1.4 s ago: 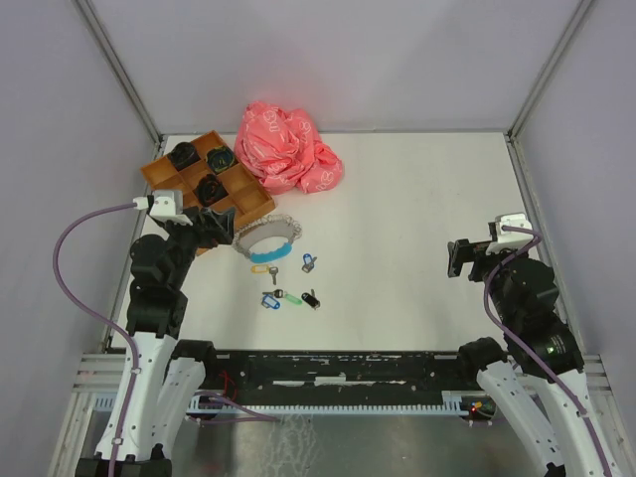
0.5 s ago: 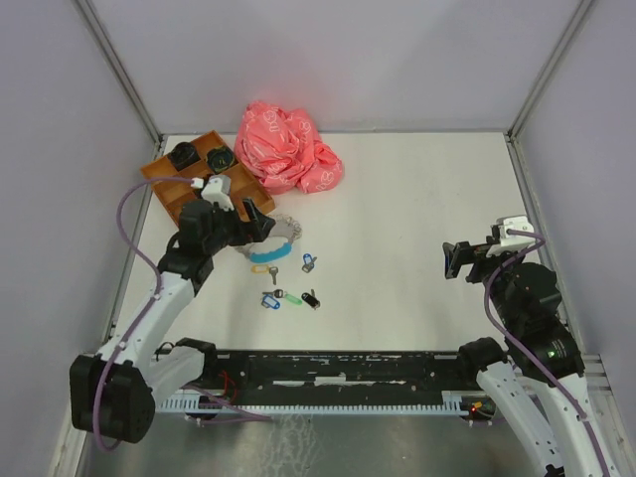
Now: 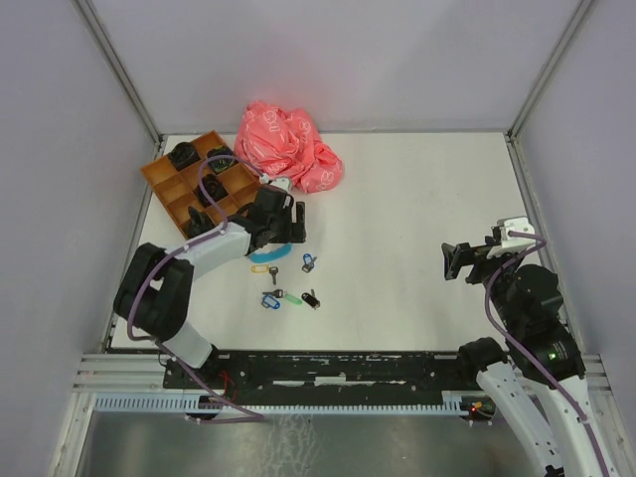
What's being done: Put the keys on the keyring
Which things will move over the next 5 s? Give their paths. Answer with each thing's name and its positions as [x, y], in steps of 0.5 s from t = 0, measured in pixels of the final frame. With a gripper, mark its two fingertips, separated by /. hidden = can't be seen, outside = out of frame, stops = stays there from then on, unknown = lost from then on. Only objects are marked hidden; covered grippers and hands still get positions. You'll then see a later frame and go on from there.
large metal keyring with blue handle: [267, 238] [292, 238] [316, 238] [335, 242] [346, 254] [357, 266] [358, 266] [358, 266] [358, 267] [353, 271] [340, 277]
robot's left gripper: [277, 234]/[303, 234] [286, 236]/[306, 239] [317, 232]/[328, 235] [370, 257]/[380, 265] [366, 284]/[378, 298] [334, 262]/[359, 269] [310, 252]/[325, 248] [317, 255]/[325, 253] [322, 257]/[327, 255] [328, 255]/[328, 255] [331, 243]/[331, 243]

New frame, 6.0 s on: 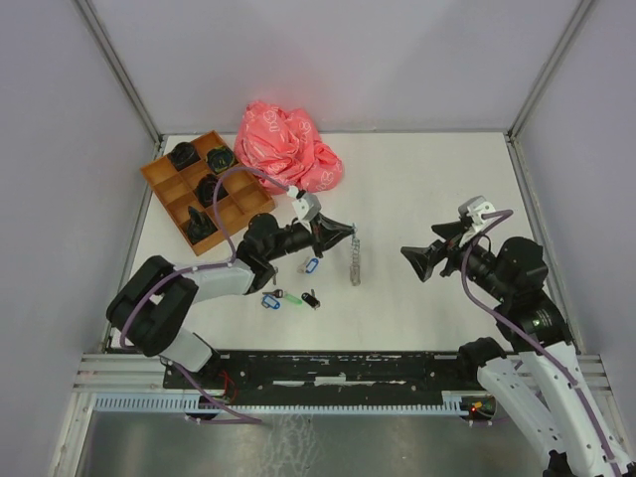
large metal keyring with blue handle: [355, 256] [358, 253] [352, 269] [346, 289] [346, 286] [351, 280] [350, 282] [353, 281] [357, 281] stops
robot's left gripper: [353, 229]/[353, 229] [353, 246]/[353, 246] [352, 259]/[352, 259] [352, 267]/[352, 267] [352, 269]/[352, 269] [352, 269]/[352, 269] [352, 270]/[352, 270] [352, 267]/[352, 272] [354, 259]/[354, 268] [359, 259]/[358, 266] [362, 264]/[361, 269]
robot's right gripper: [403, 247]/[431, 226] [383, 247]/[404, 225] [370, 258]/[383, 235] [364, 266]/[368, 253] [356, 270]/[359, 260] [355, 272]/[356, 266] [354, 273]/[354, 273] [358, 270]/[358, 270] [365, 270]/[365, 270] stops

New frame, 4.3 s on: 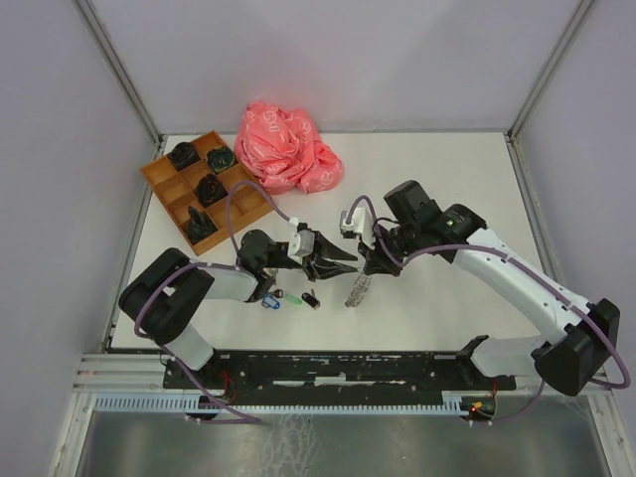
robot's right gripper: [366, 271]/[366, 271] [367, 270]/[367, 270] [365, 269]/[365, 269] [365, 266]/[365, 260] [374, 268]/[376, 254] [364, 262]/[366, 254] [361, 260]/[362, 253] [360, 259]/[360, 257] [366, 261]/[366, 261] [372, 266]/[372, 266] [372, 266]/[372, 266]

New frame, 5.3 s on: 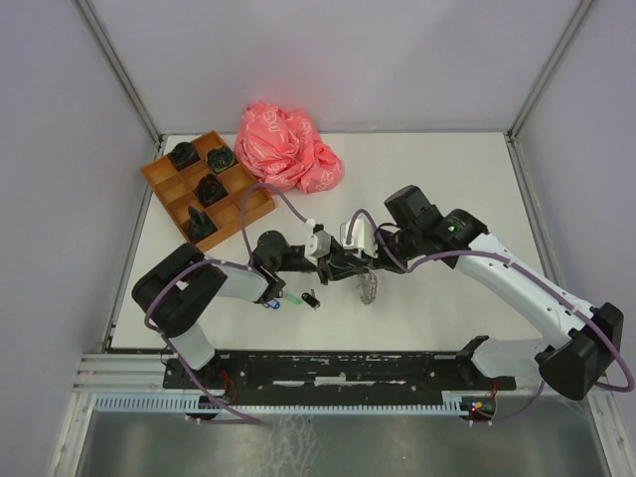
robot's left gripper: [369, 265]/[369, 269] [368, 265]/[368, 265] [363, 260]/[363, 260] [364, 262]/[364, 262] [363, 261]/[363, 261] [362, 261]/[362, 261] [361, 262]/[361, 262] [361, 260]/[361, 260] [362, 261]/[362, 261] [363, 262]/[363, 262] [357, 255]/[359, 265]

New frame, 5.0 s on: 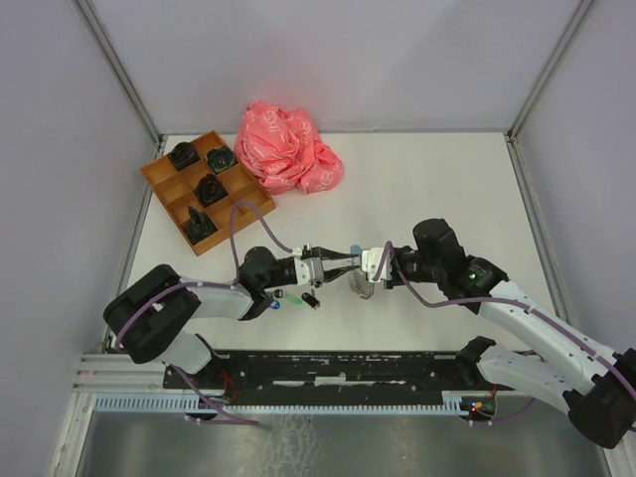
robot's left gripper: [359, 256]/[360, 265] [324, 243]/[335, 258] [292, 272]/[310, 275] [278, 270]/[294, 270] [299, 264]/[310, 264] [313, 293]/[323, 295] [314, 305]/[320, 306] [312, 305]/[315, 306] [311, 302]/[311, 302] [298, 304]/[298, 304] [306, 293]/[306, 293]

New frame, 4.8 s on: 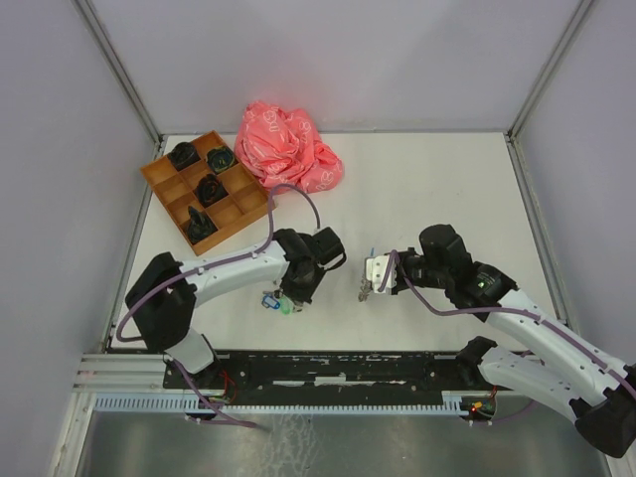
key with black tag: [299, 302] hidden hidden [320, 263] [321, 263] [321, 263] [321, 263] [321, 263] [323, 263] [322, 265] hidden
robot's left gripper: [297, 302]/[297, 302] [316, 275]/[316, 275] [316, 269]/[319, 270] [311, 270]/[318, 271] [315, 269]/[319, 269] [316, 269]/[320, 268] [313, 271]/[318, 270] [316, 271]/[319, 271] [320, 270]/[321, 269] [318, 270]/[318, 270] [309, 275]/[309, 275]

